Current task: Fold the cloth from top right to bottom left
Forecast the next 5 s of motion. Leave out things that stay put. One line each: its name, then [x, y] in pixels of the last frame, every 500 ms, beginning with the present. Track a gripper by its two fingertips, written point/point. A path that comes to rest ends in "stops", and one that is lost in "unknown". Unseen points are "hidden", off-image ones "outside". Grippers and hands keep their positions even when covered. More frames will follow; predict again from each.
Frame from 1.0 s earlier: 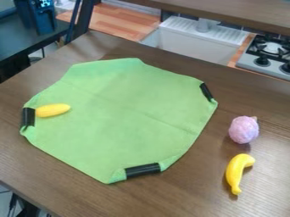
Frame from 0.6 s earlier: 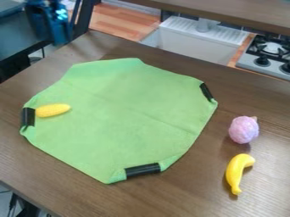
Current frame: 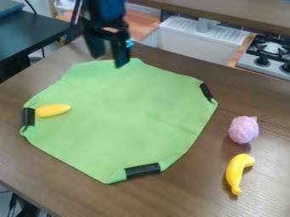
green cloth: [119, 117] [119, 117] [119, 117] [119, 117] [120, 117] [122, 117] [117, 120] [111, 123] [100, 124] [82, 121] [64, 119]
yellow toy corn: [53, 110] [53, 110] [53, 110] [53, 110] [56, 110] [59, 109] [60, 109] [60, 109] [61, 109] hidden hidden
black robot gripper: [97, 58]/[119, 68] [129, 68]/[158, 76] [162, 83]/[193, 90] [181, 90]/[214, 95] [190, 93]/[212, 97] [198, 97]/[208, 99] [172, 92]/[180, 94] [138, 84]/[145, 86] [100, 81]/[106, 83] [57, 85]/[62, 87] [13, 88]/[18, 90]

